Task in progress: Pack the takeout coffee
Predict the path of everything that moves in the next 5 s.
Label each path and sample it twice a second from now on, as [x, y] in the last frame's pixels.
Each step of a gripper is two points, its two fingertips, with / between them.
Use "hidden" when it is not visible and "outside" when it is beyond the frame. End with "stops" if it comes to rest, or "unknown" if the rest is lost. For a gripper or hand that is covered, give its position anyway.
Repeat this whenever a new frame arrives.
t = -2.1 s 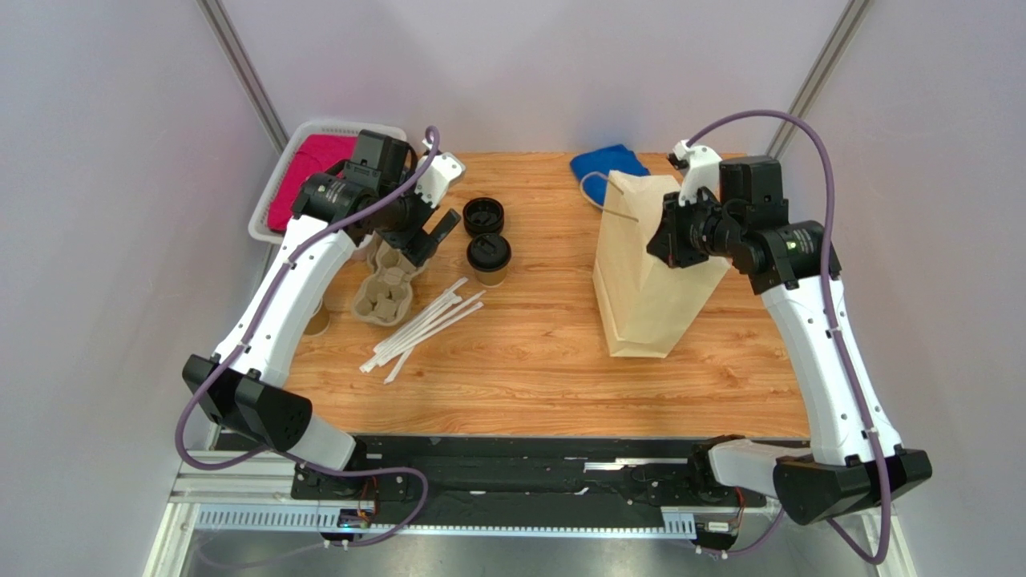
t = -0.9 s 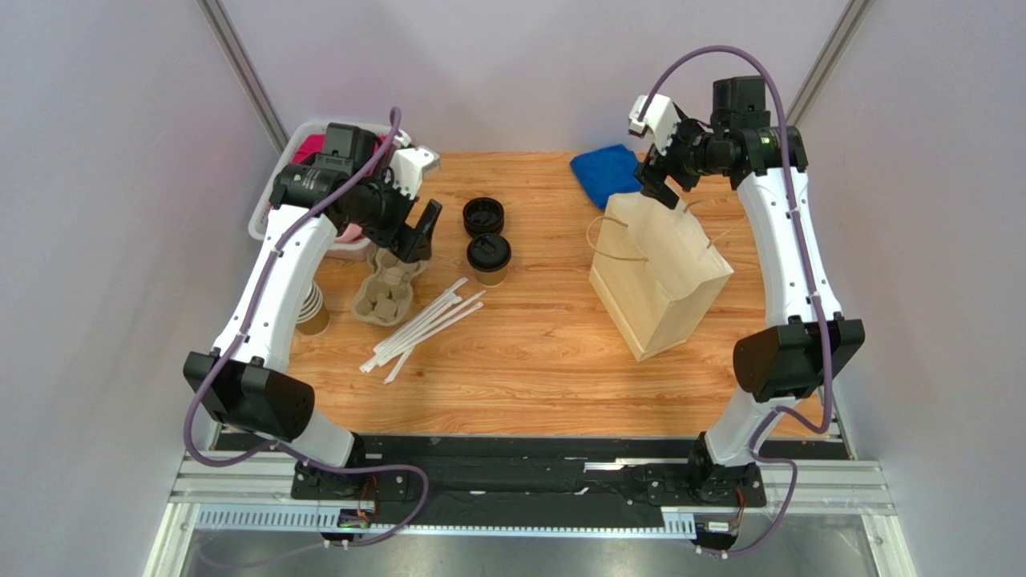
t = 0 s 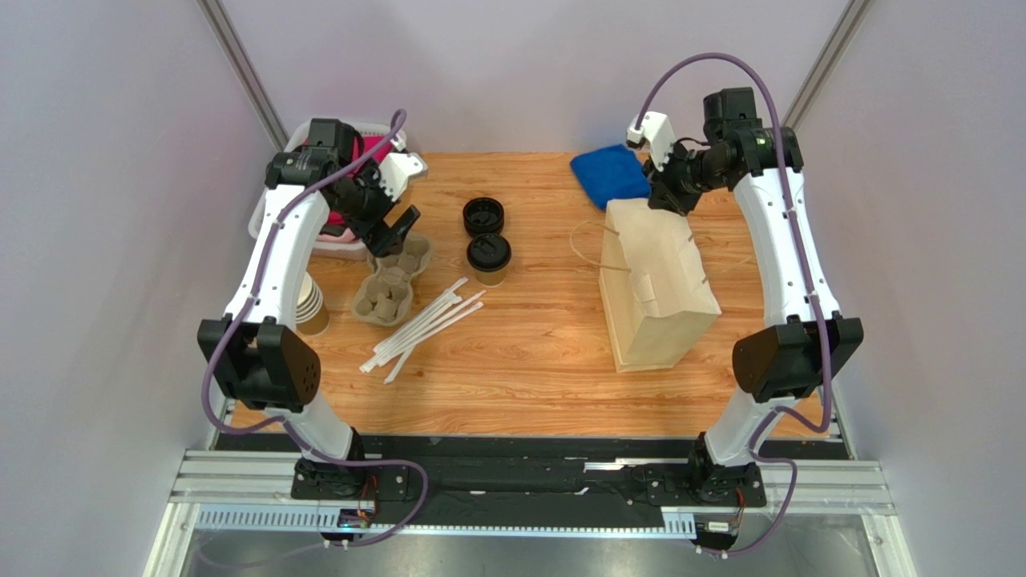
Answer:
brown paper bag: [657, 285] [649, 300] [616, 292] [593, 285] [590, 284] [590, 281] [590, 282] [592, 295] [598, 310] [595, 325] [591, 343]
cardboard cup carrier: [391, 280] [391, 280] [391, 280] [391, 280] [395, 281] [408, 267] [448, 215] [534, 156] [602, 222] [605, 286] [593, 332]
robot's left gripper: [375, 220]/[400, 251] [401, 208]/[407, 242] [408, 220]/[406, 245] [408, 225]/[406, 244] [408, 230]/[406, 245] [407, 238]/[407, 238] [397, 166]/[397, 166] [480, 113]/[480, 113] [576, 195]/[576, 195] [589, 240]/[589, 240] [597, 287]/[597, 287]
robot's right gripper: [652, 205]/[652, 205] [646, 215]/[646, 215] [642, 210]/[642, 210] [641, 209]/[641, 209] [639, 209]/[639, 209] [638, 208]/[638, 208] [634, 209]/[634, 209] [620, 219]/[620, 219] [617, 231]/[617, 231] [621, 244]/[621, 244] [621, 251]/[621, 251]

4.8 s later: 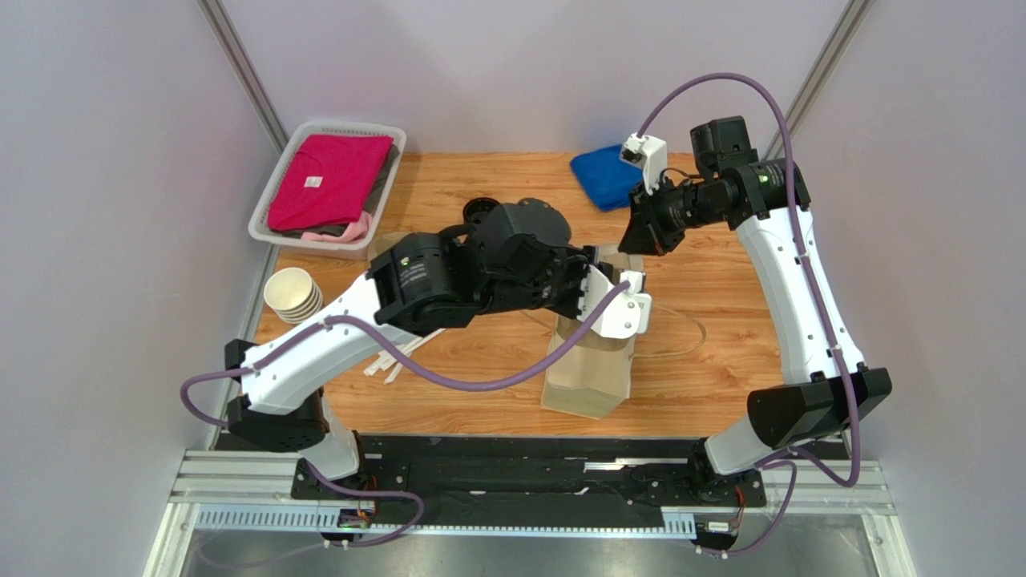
brown paper bag: [592, 337] [589, 350] [587, 356] [579, 361] [573, 367] [578, 369] [581, 370] [578, 369] [578, 365] [583, 366] [588, 371]
cardboard cup carrier: [596, 317] [590, 349] [586, 361] [581, 356] [579, 354] [582, 361] [581, 367] [577, 369] [578, 369] [580, 371] [579, 380]
robot's left gripper: [593, 266]/[593, 266] [596, 312]/[596, 312] [589, 317]/[589, 317] [584, 320]/[584, 320] [583, 322]/[583, 322] [585, 319]/[585, 319] [587, 333]/[587, 333] [587, 320]/[586, 340] [590, 263]/[592, 313] [498, 206]/[523, 257] [476, 239]/[506, 269]
robot's right gripper: [622, 250]/[622, 250] [619, 259]/[619, 259] [616, 266]/[616, 266] [615, 268]/[615, 268] [614, 269]/[614, 269] [612, 281]/[612, 281] [612, 282]/[612, 282] [611, 281]/[611, 281] [612, 282]/[612, 282] [620, 284]/[620, 284] [619, 305]/[619, 305]

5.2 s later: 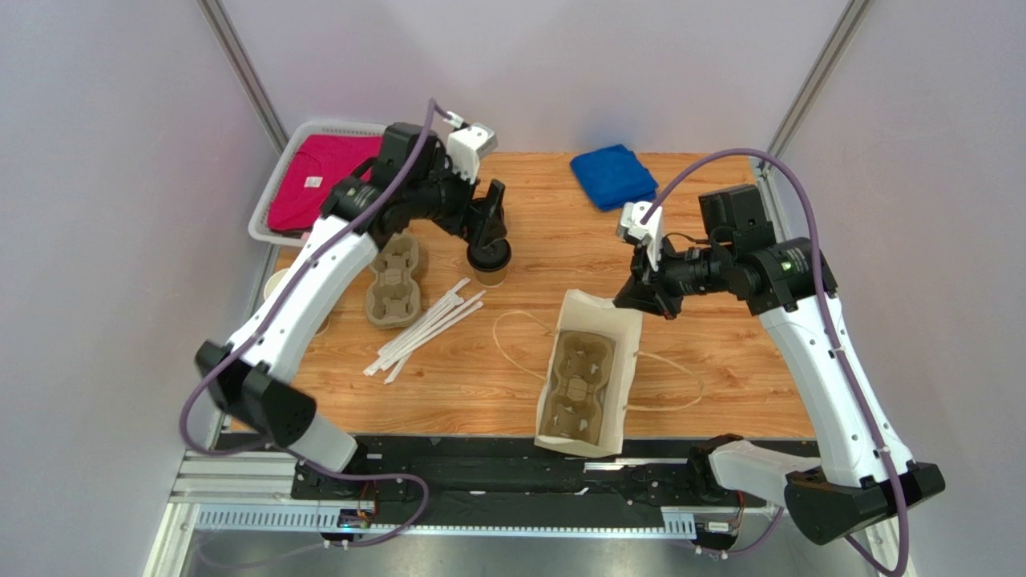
coffee cup with black lid: [489, 260] [489, 260] [489, 260] [489, 260] [489, 260] [489, 260] [489, 260] [489, 255] [498, 190] [548, 257] [597, 323]
robot's left gripper: [471, 210]/[505, 233] [463, 238]/[497, 256] [471, 238]/[503, 257] [476, 234]/[508, 252] [476, 236]/[507, 253] [474, 238]/[505, 254] [476, 244]/[506, 258] [473, 246]/[502, 260] [476, 161]/[504, 186] [532, 230]/[537, 281] [597, 296]/[593, 346]
robot's right gripper: [616, 302]/[616, 302] [615, 297]/[617, 293] [610, 301]/[622, 276] [611, 301]/[630, 267] [612, 300]/[632, 265] [613, 299]/[633, 264] [613, 299]/[633, 264] [614, 293]/[635, 259] [612, 280]/[634, 247] [606, 284]/[621, 263] [607, 284]/[609, 281]

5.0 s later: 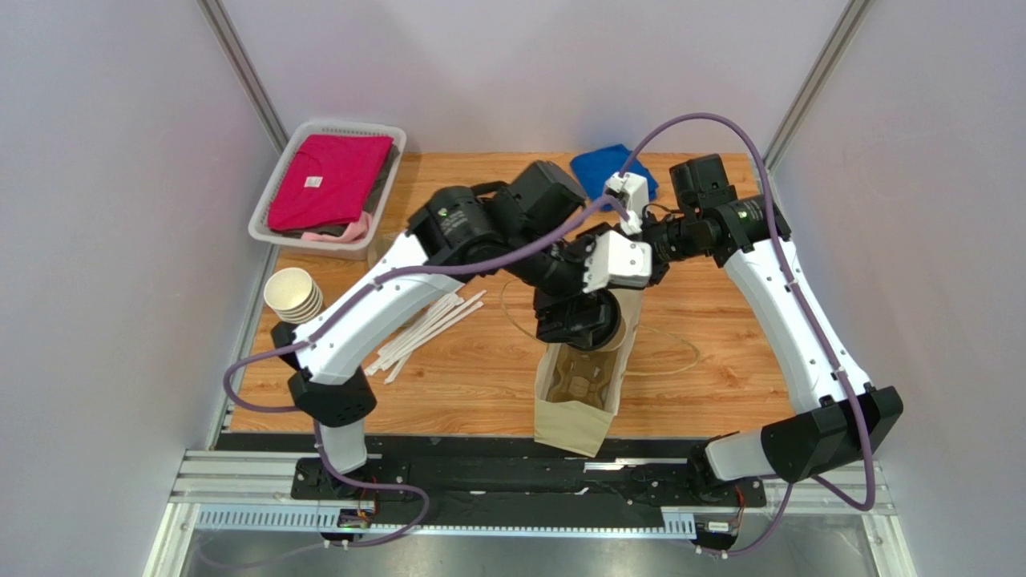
brown paper bag: [585, 362] [584, 367] [582, 373] [575, 354] [563, 345] [553, 339] [534, 331] [535, 341] [531, 344] [527, 341] [525, 336]
cardboard cup carrier: [582, 373] [582, 373] [579, 369] [572, 354] [564, 345] [557, 337] [546, 335] [540, 345] [534, 348] [531, 345] [528, 339]
coffee cup with black lid: [598, 322] [579, 346] [564, 342] [561, 339] [559, 332] [556, 322] [536, 320] [522, 335] [516, 338] [509, 336] [501, 331]
robot's left gripper: [595, 293]/[591, 344] [581, 319]/[577, 365] [566, 310]/[562, 355] [561, 317]/[555, 361] [561, 311]/[556, 355] [548, 294]/[553, 337] [521, 295]/[538, 336] [503, 305]/[526, 343] [502, 308]/[525, 346] [491, 311]/[515, 348] [477, 298]/[505, 333]
robot's right gripper: [607, 284]/[610, 281] [612, 296]/[612, 296] [634, 331]/[634, 331] [621, 319]/[646, 300] [600, 280]/[621, 257] [581, 276]/[581, 276] [582, 294]/[582, 294] [583, 316]/[584, 314] [555, 315]/[572, 292] [552, 301]/[553, 300] [562, 323]/[562, 323]

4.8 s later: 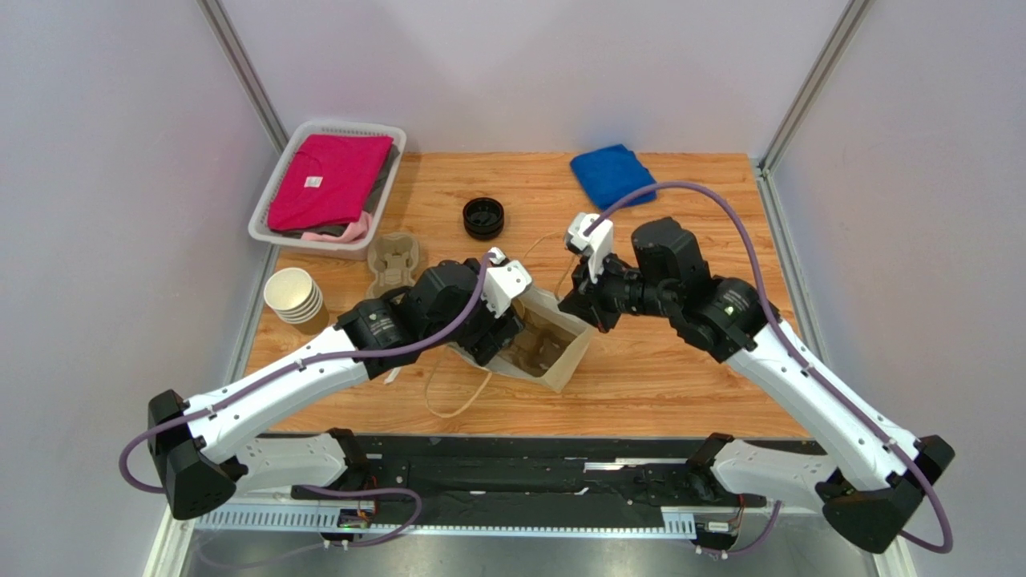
robot's left gripper: [479, 301]/[506, 336] [479, 303]/[507, 338] [486, 307]/[512, 342] [485, 308]/[511, 343] [472, 304]/[501, 338] [484, 311]/[507, 349] [494, 304]/[501, 350] [511, 296]/[505, 345] [510, 309]/[495, 357] [517, 320]/[496, 365] [504, 323]/[484, 366]
robot's right gripper: [559, 307]/[559, 307] [564, 321]/[564, 321] [544, 318]/[562, 292] [529, 320]/[549, 288] [542, 300]/[542, 300] [550, 312]/[550, 312] [550, 314]/[550, 314] [548, 313]/[548, 313] [551, 307]/[551, 307] [547, 298]/[547, 298] [546, 307]/[546, 307]

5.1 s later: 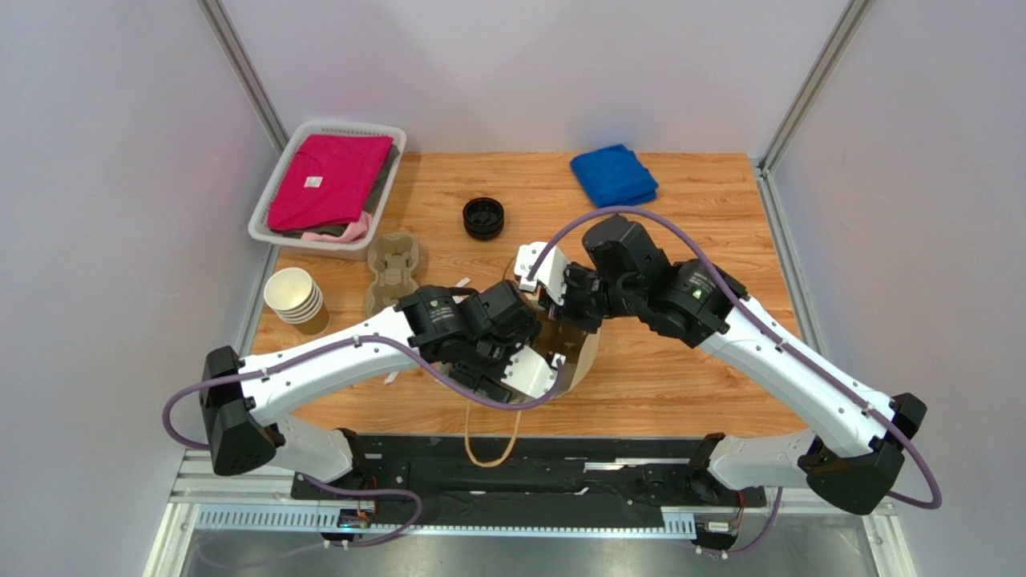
brown paper bag: [519, 348] [519, 349] [516, 351] [511, 353] [508, 346] [506, 345] [513, 336] [525, 328] [533, 323] stops
robot's left gripper: [499, 328]/[481, 370] [506, 324]/[490, 366] [510, 321]/[497, 363] [510, 319]/[498, 361] [499, 316]/[490, 359] [497, 315]/[488, 358] [502, 315]/[492, 357] [508, 307]/[496, 346] stops
robot's right gripper: [548, 311]/[548, 311] [553, 317]/[553, 317] [550, 322]/[550, 322] [547, 321]/[547, 321] [545, 317]/[545, 317] [543, 316]/[543, 316] [545, 311]/[545, 311] [548, 288]/[548, 288] [552, 276]/[552, 276] stops

